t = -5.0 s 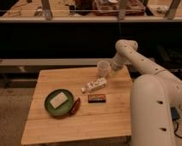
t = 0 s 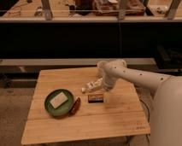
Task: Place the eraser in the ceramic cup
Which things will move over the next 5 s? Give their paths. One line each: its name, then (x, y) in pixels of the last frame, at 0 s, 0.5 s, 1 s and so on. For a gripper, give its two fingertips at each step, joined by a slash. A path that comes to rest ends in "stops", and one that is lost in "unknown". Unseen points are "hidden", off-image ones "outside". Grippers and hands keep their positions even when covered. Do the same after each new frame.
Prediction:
orange and black eraser: (97, 98) (97, 96) (97, 94) (97, 92) (97, 89) (97, 87) (98, 85) (98, 83) (98, 81) (98, 78) (98, 76)
robot's right gripper: (104, 100)/(100, 85) (104, 101)/(100, 86) (103, 102)/(99, 87) (102, 102)/(99, 89) (101, 100)/(99, 92) (101, 97)/(100, 91) (102, 92)/(102, 88) (107, 82)/(106, 78) (106, 78)/(105, 75) (105, 76)/(104, 73) (103, 74)/(102, 70)

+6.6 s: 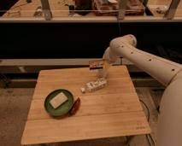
orange and black eraser: (98, 64) (100, 63) (103, 61) (106, 59) (105, 60) (101, 62) (102, 59) (104, 55) (108, 57) (112, 58) (109, 61)
robot's right gripper: (103, 63)/(103, 59) (105, 60)/(105, 56) (105, 60)/(106, 56) (110, 58)/(111, 54) (112, 58)/(112, 57) (106, 60)/(106, 58) (108, 56)/(108, 55) (109, 51)/(109, 50) (119, 51)/(119, 50) (118, 54)/(118, 53) (114, 57)/(114, 56)

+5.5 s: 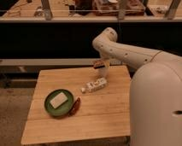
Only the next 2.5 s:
orange and black eraser: (102, 64) (100, 64) (103, 59) (105, 60) (107, 60) (108, 61)
robot's right gripper: (106, 59)/(106, 58) (104, 60)/(104, 59) (107, 56)/(107, 55) (109, 57)/(109, 56) (112, 58)/(113, 57) (113, 63)/(113, 53)

